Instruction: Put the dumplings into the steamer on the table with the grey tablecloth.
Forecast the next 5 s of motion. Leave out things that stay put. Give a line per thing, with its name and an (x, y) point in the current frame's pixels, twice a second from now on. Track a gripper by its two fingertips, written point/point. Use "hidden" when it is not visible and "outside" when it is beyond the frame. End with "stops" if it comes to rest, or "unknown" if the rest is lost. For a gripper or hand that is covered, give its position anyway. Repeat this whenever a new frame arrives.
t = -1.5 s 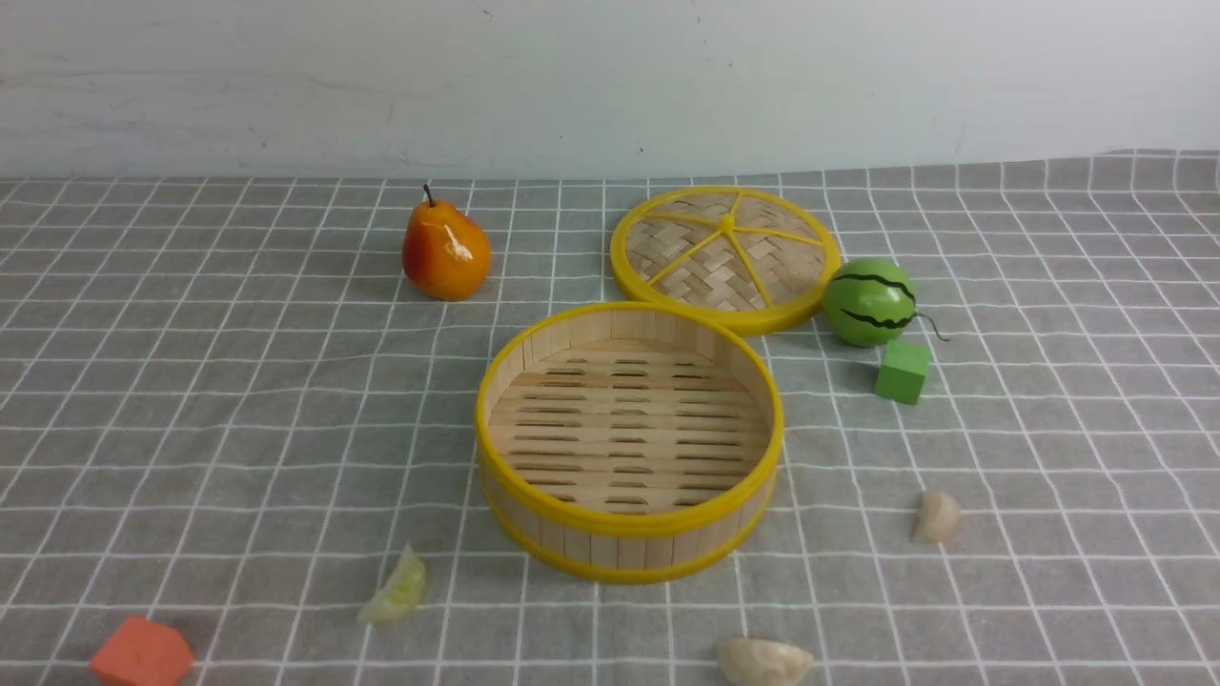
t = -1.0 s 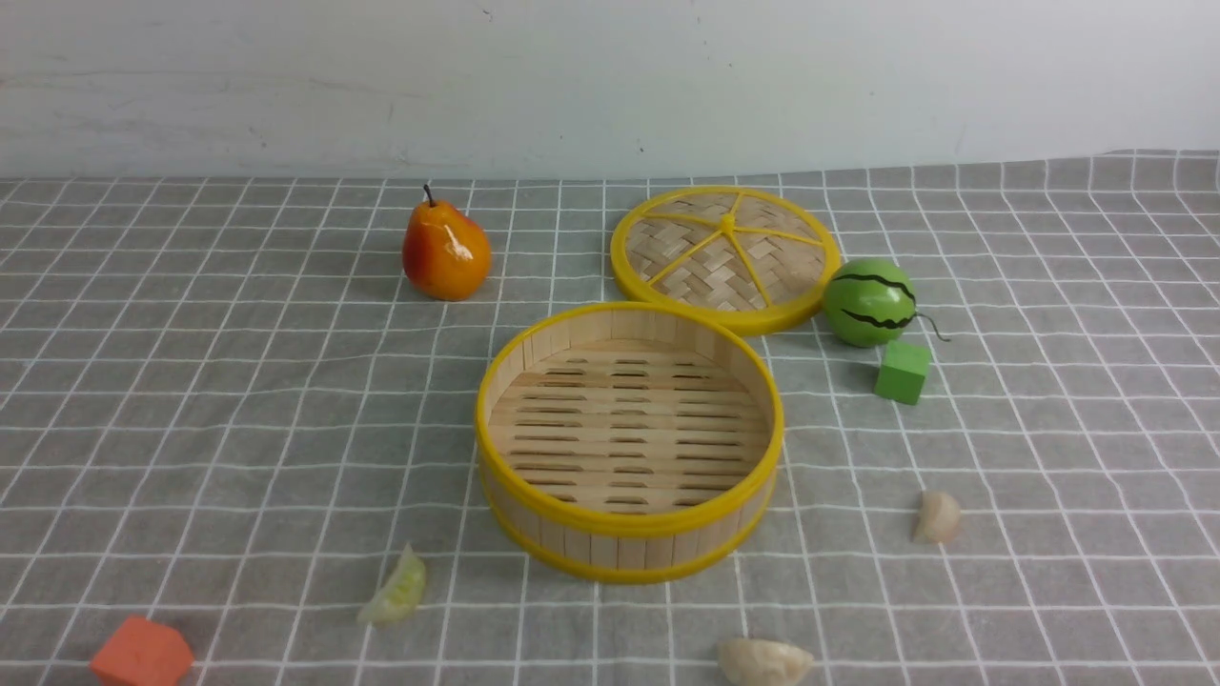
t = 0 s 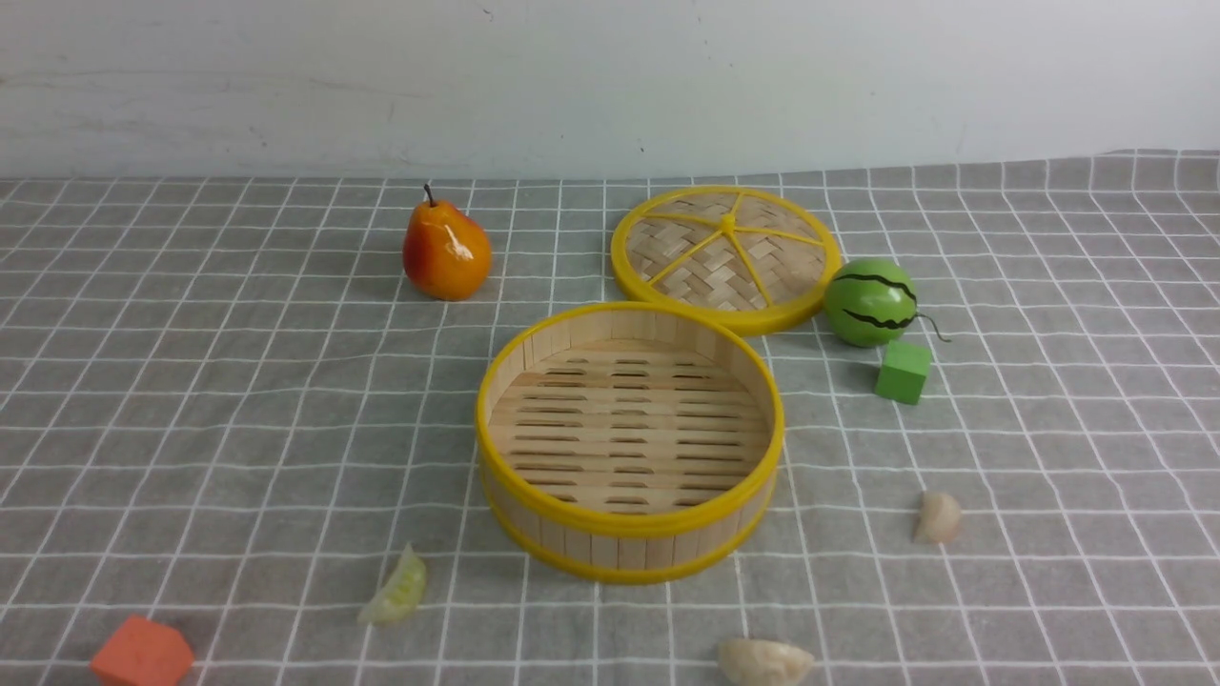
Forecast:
pale green dumpling: (396, 589) (396, 589) (396, 589) (396, 589) (396, 589) (396, 590) (396, 592) (453, 545) (584, 429) (647, 393) (654, 400)
robot's left gripper: outside outside outside/(64, 663) (4, 582)/(24, 567) (166, 602)/(166, 602) (318, 611)/(396, 633) (374, 595)/(449, 616) (405, 557)/(435, 564) (594, 347)/(624, 343) (659, 399)/(687, 402) (610, 247)/(697, 255)
robot's right gripper: outside outside outside outside (1148, 671)/(1148, 671) outside outside outside/(1073, 684) (1053, 666)/(1058, 661) (1054, 674)/(1060, 668) (971, 595)/(1003, 563)

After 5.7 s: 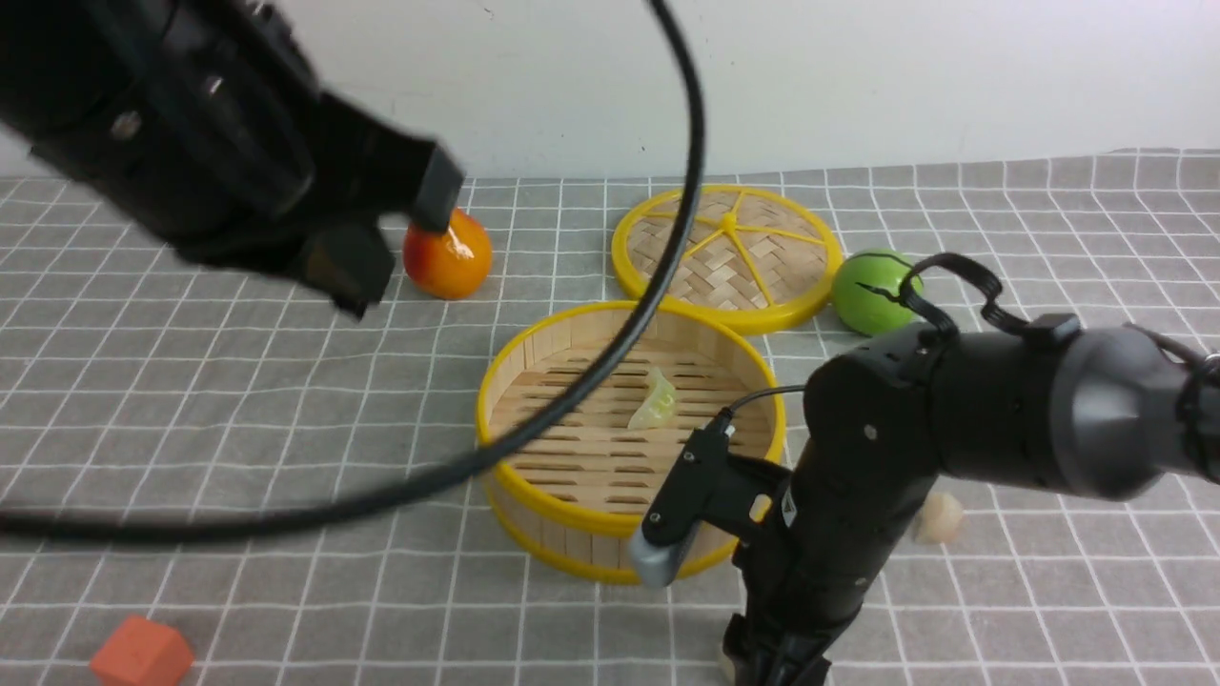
cream white dumpling: (764, 663) (690, 576) (615, 489) (569, 436) stops
pinkish beige dumpling: (938, 516) (938, 516) (938, 516) (938, 516) (938, 516) (938, 516) (854, 451) (770, 385) (684, 465) (663, 485) (661, 484)
robot's left gripper: (372, 272)/(372, 272) (59, 625)/(59, 625) outside outside outside outside outside outside outside outside outside
robot's right gripper: outside/(777, 622) (692, 559)/(712, 527) (548, 405)/(580, 391) (559, 431)/(624, 402) (804, 433)/(878, 401) (937, 498)/(1013, 499) (915, 519)/(961, 523) (811, 391)/(841, 387) (638, 487)/(665, 478) (644, 442)/(699, 423) (764, 320)/(774, 317)

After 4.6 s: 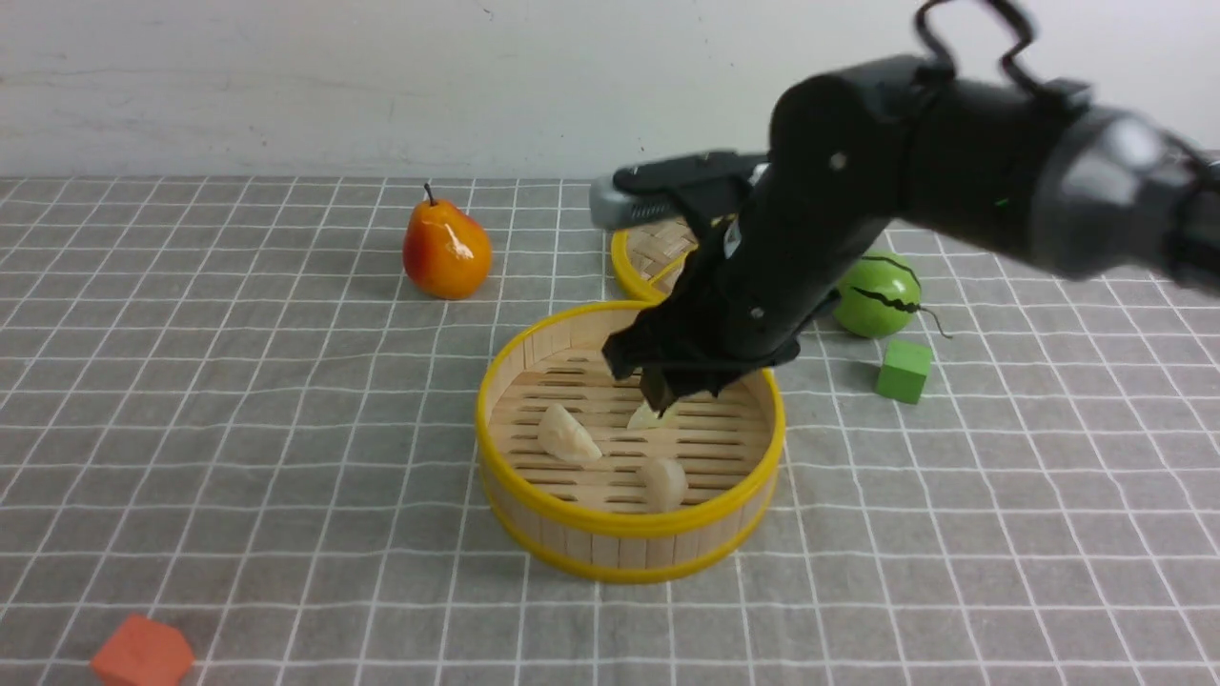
robot's right gripper: (651, 396)/(704, 379) (801, 337)/(803, 336) (956, 393)/(956, 393) (954, 403)/(955, 401) outside outside outside stops

